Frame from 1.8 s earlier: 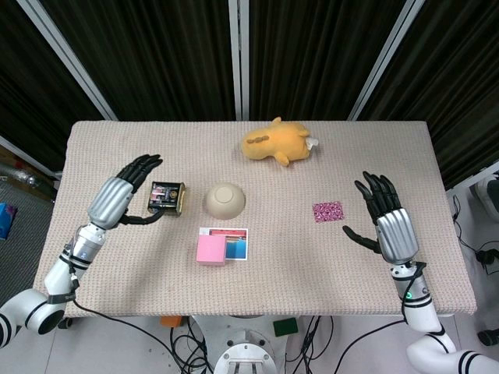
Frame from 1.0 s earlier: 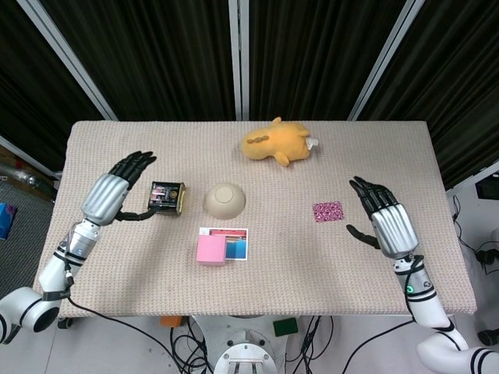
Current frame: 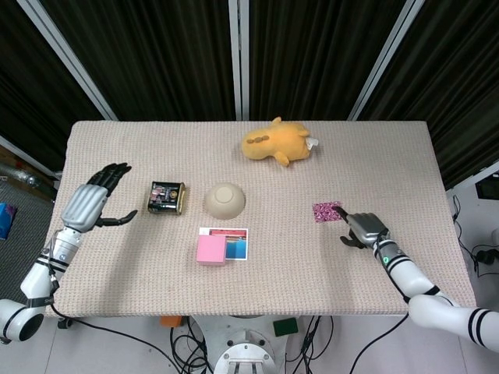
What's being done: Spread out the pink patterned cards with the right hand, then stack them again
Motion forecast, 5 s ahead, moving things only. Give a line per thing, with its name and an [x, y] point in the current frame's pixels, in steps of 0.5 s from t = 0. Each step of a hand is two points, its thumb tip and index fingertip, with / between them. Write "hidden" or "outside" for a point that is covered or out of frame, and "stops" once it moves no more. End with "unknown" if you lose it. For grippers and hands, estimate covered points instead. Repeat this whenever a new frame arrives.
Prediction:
pink patterned card: [328, 212] [328, 212] [330, 219] [332, 228] [333, 240] stops
pink patterned card: [328, 212] [328, 212] [328, 212] [328, 212] [328, 212] [328, 212] [329, 212] [334, 212] [354, 213] [369, 215] [373, 217]
left robot hand: [136, 211]/[131, 168] [139, 212]/[134, 170] [141, 214]/[136, 171] [143, 216]/[139, 172] stops
right robot hand: [341, 238]/[333, 207] [334, 235]/[326, 206] [338, 244]/[328, 216] [340, 256]/[330, 225] [342, 267]/[330, 236] [340, 255]/[331, 224] [335, 242]/[326, 212] [334, 240]/[325, 211] [351, 240]/[344, 212] [366, 240]/[359, 211] [370, 228]/[363, 196]

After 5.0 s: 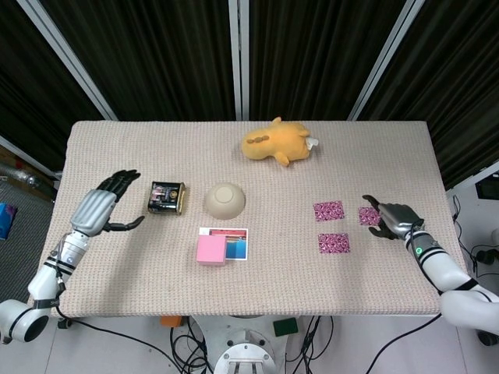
pink patterned card: [328, 211] [328, 211] [328, 211] [328, 211] [328, 211] [329, 211] [330, 212] [332, 233] [333, 241] stops
left robot hand: [144, 217]/[140, 175] [141, 218]/[137, 176] [137, 217]/[133, 175] [134, 216]/[129, 174] stops
right robot hand: [370, 228]/[363, 196] [370, 219]/[363, 168] [350, 222]/[343, 181] [334, 223]/[328, 192] [330, 223]/[325, 196] [330, 221]/[326, 200] [330, 222]/[327, 200] [333, 244]/[329, 221] [335, 252]/[332, 229] [339, 247]/[334, 218] [359, 237]/[356, 208]

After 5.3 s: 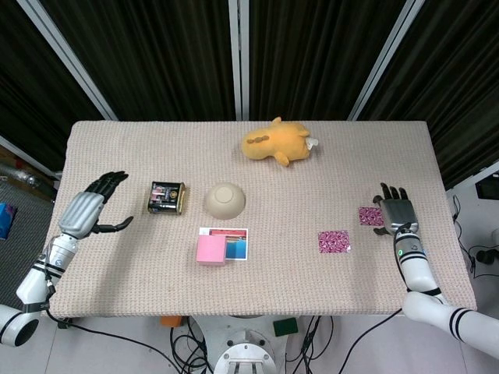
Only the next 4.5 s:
pink patterned card: [373, 217] [373, 217] [373, 217] [367, 222] [349, 231] [334, 240] stops
left robot hand: [133, 217]/[128, 175] [133, 217]/[129, 176] [135, 218]/[130, 177] [134, 218]/[129, 176] [131, 217]/[126, 175] [128, 217]/[123, 175] [127, 217]/[122, 175] [121, 218]/[115, 175] [91, 227]/[77, 185] [63, 238]/[41, 198]
right robot hand: [374, 230]/[374, 202] [371, 228]/[371, 202] [370, 228]/[370, 205] [364, 232]/[364, 210] [348, 242]/[346, 219] [334, 251]/[331, 228] [331, 253]/[328, 230] [343, 248]/[338, 212] [393, 247]/[396, 201] [435, 255]/[447, 209]

